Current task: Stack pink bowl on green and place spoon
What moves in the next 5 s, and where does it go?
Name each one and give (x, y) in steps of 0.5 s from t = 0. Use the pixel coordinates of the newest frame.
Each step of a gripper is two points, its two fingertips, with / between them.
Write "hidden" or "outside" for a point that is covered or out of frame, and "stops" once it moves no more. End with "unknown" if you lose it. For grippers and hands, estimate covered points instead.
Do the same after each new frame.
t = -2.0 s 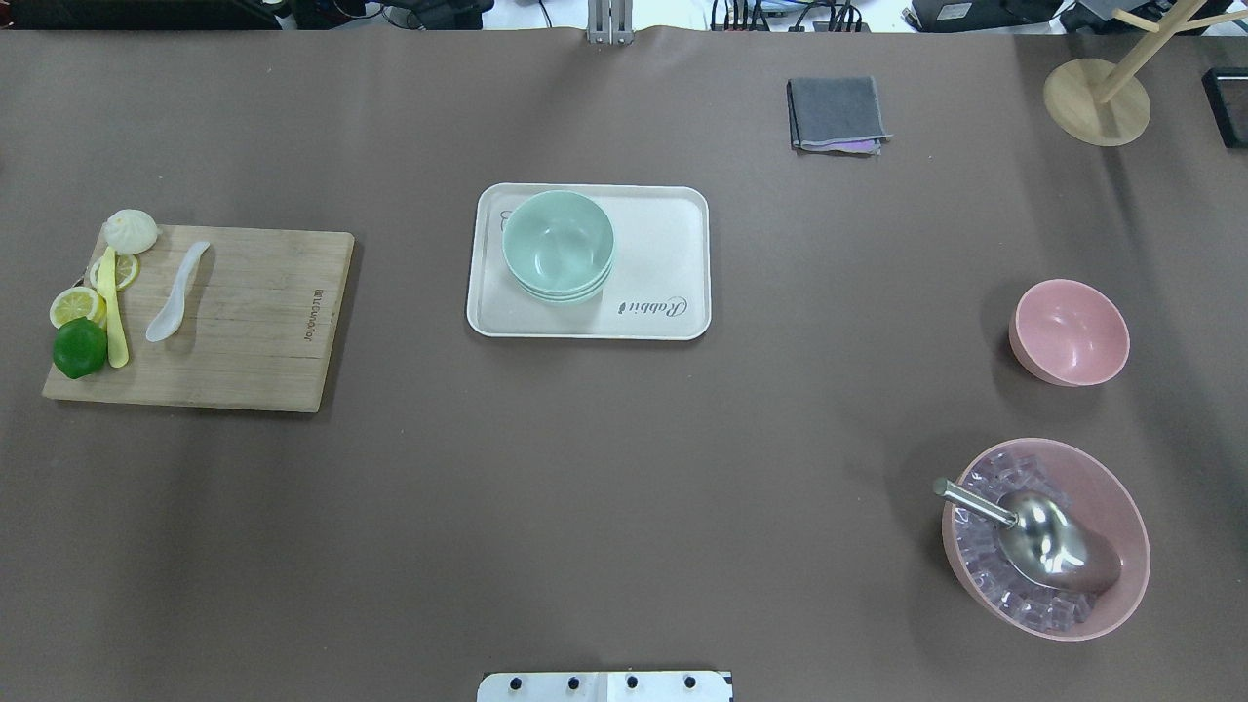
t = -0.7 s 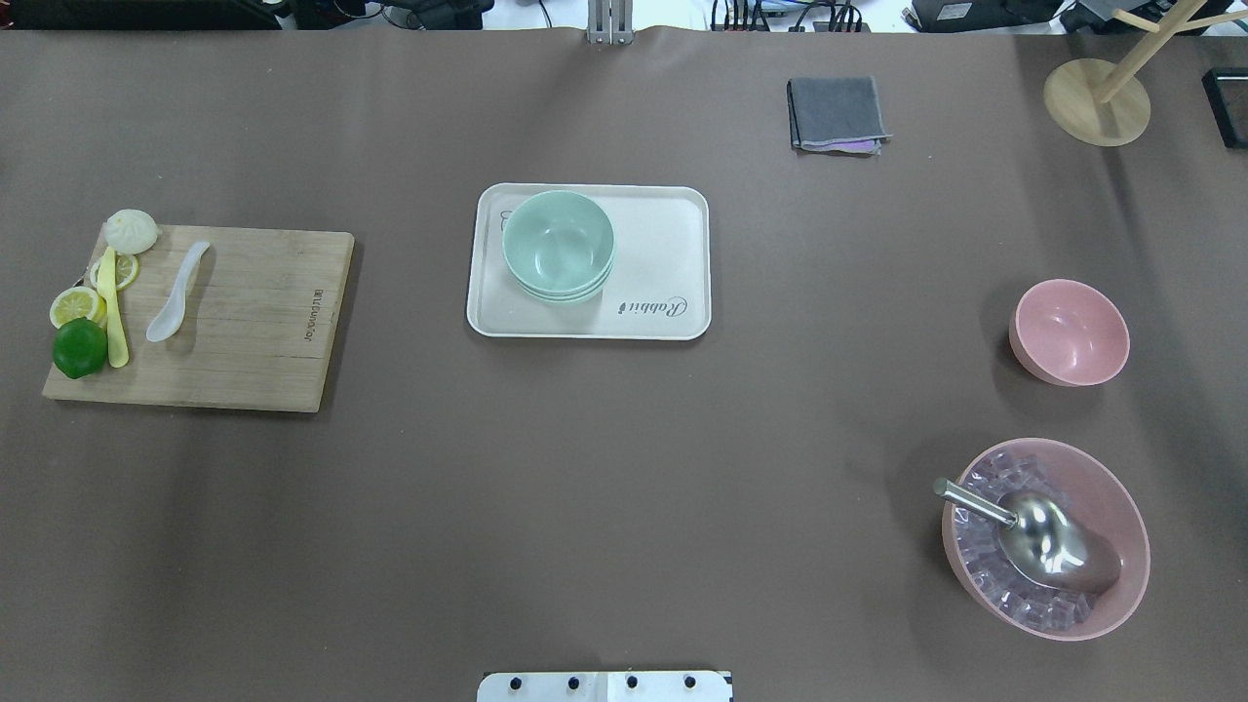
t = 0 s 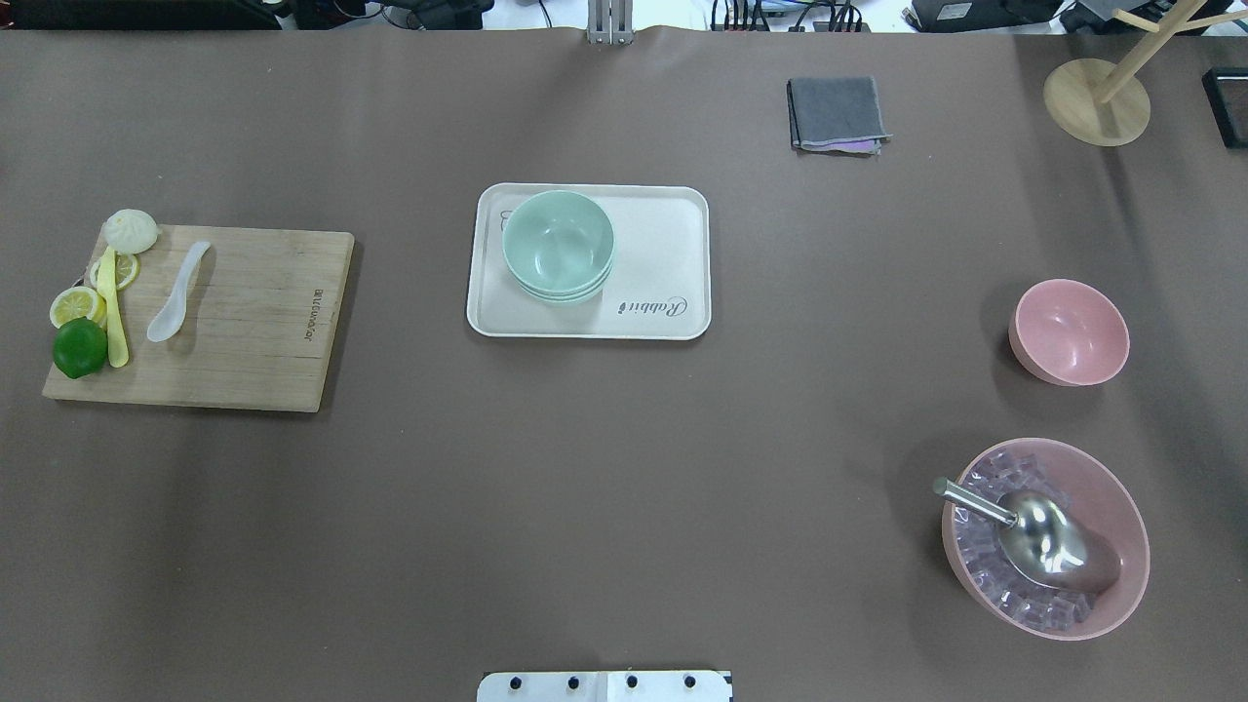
robot's right gripper: outside outside outside outside outside outside (1150, 198)/(1219, 211) (1094, 268)/(1158, 280) (1084, 302)/(1145, 312) (1101, 328)/(1130, 333) (1108, 328)/(1111, 329)

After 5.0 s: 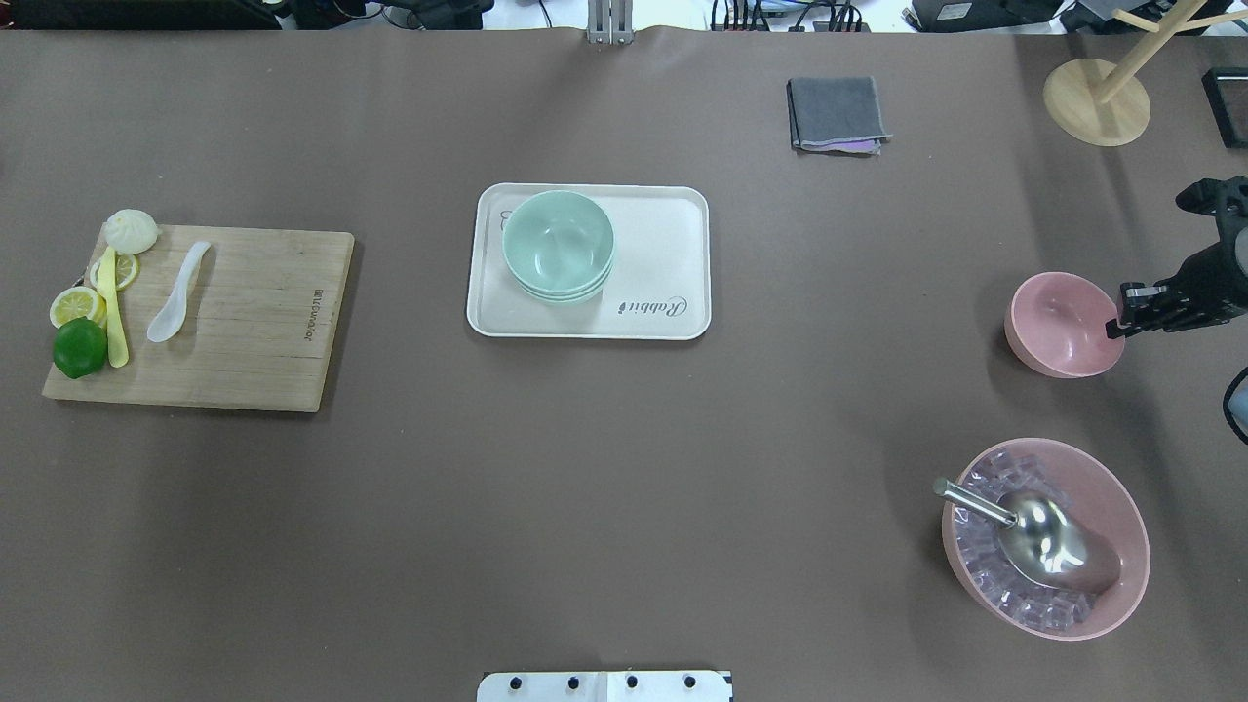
small pink bowl: (1065, 324) (1044, 239) (1000, 164) (939, 120) (861, 126) (810, 132) (787, 139) (770, 145) (764, 145) (751, 142) (710, 143)
white soup spoon: (175, 294) (175, 294) (175, 294) (175, 294) (175, 294) (175, 294) (175, 294) (175, 294) (177, 293) (177, 281) (156, 234)
robot's left gripper: outside outside outside/(68, 138) (71, 181)/(138, 186) (113, 214)/(181, 219) (158, 248)/(222, 251) (165, 260)/(218, 263) (167, 268)/(206, 270) (177, 272)/(202, 274) (191, 265)/(202, 266) (165, 215)/(176, 215)
robot's right gripper: (1109, 330)/(1112, 330) (1090, 259)/(1092, 260) (1051, 188)/(1053, 189) (980, 149)/(982, 151) (892, 158)/(894, 159) (854, 163)/(856, 165) (829, 173)/(831, 174) (814, 178)/(817, 179) (811, 179)/(813, 180) (801, 173)/(804, 175) (752, 178)/(754, 180)

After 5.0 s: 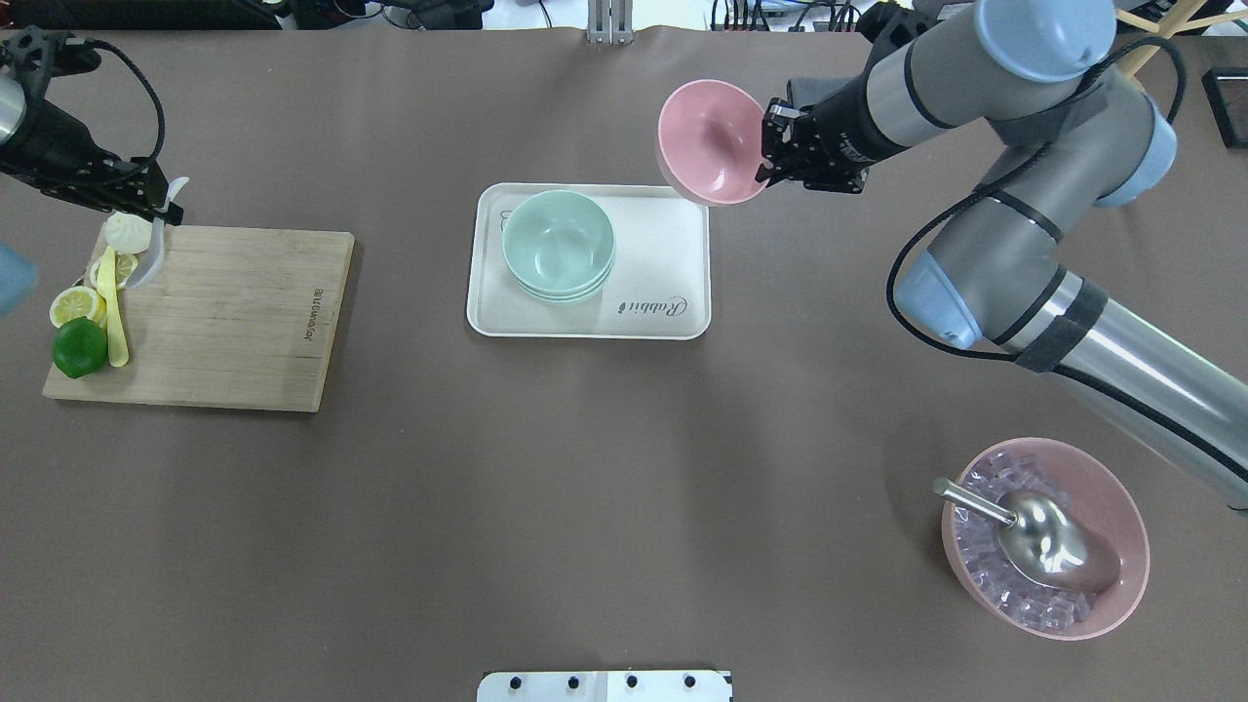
small pink bowl: (716, 142) (623, 154) (548, 174) (546, 184) (550, 200) (557, 227) stops
white soup spoon: (156, 234) (151, 229) (148, 226) (148, 226) (148, 226) (148, 226) (182, 194) (331, 178) (471, 174) (519, 179) (552, 201)
robot's left gripper: (166, 217)/(178, 216) (158, 206)/(169, 204) (156, 206)/(167, 205) (157, 207)/(168, 206) (156, 207)/(168, 206) (157, 207)/(168, 206) (178, 188)/(190, 186) (339, 142)/(351, 140) (487, 139)/(499, 138) (539, 139)/(551, 139) (549, 150)/(563, 150)
robot's right gripper: (758, 177)/(760, 178) (655, 187)/(657, 188) (600, 206)/(602, 208) (595, 225)/(598, 227) (599, 239)/(601, 241) (596, 243)/(611, 256) (619, 231)/(673, 271) (702, 176)/(763, 217) (766, 163)/(828, 198) stops

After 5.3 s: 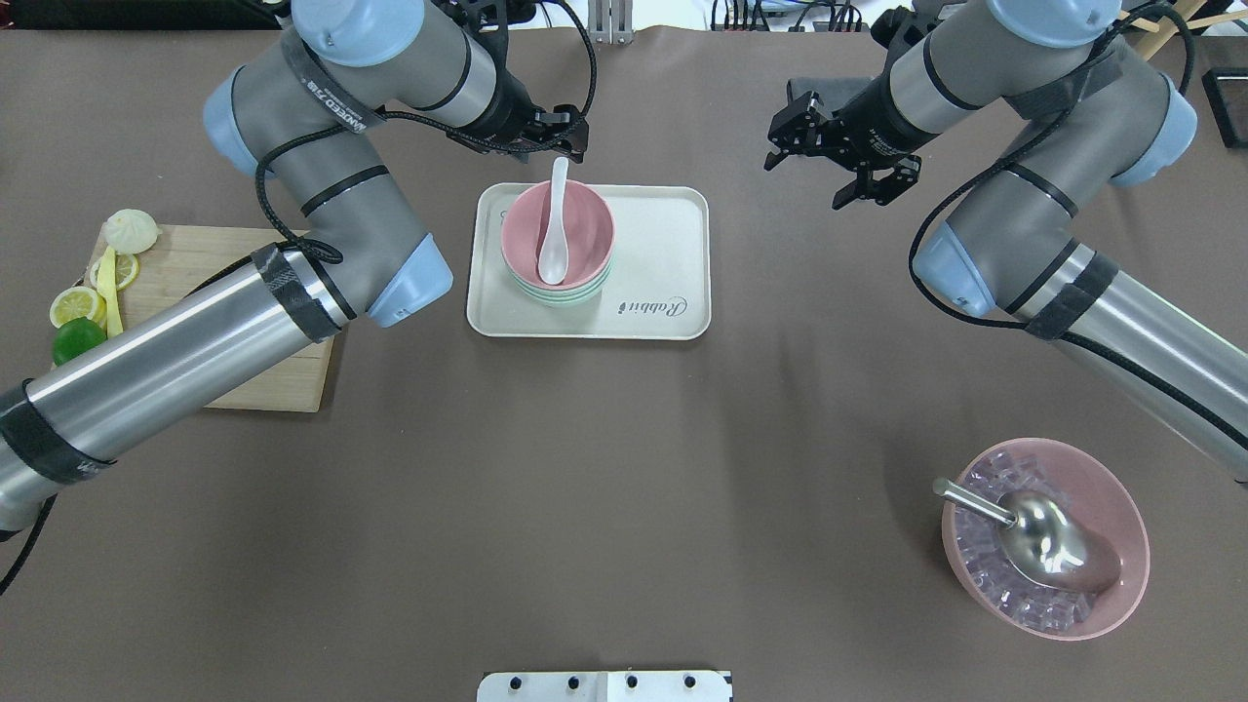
robot's left gripper: (528, 151)/(573, 151) (477, 125)/(546, 117) (195, 88)/(260, 85) outside/(37, 115) outside outside outside outside outside stops
robot's right gripper: (770, 165)/(832, 200) (767, 165)/(829, 201) (815, 164)/(876, 198) (973, 172)/(1037, 187) (1193, 188)/outside outside outside outside stops

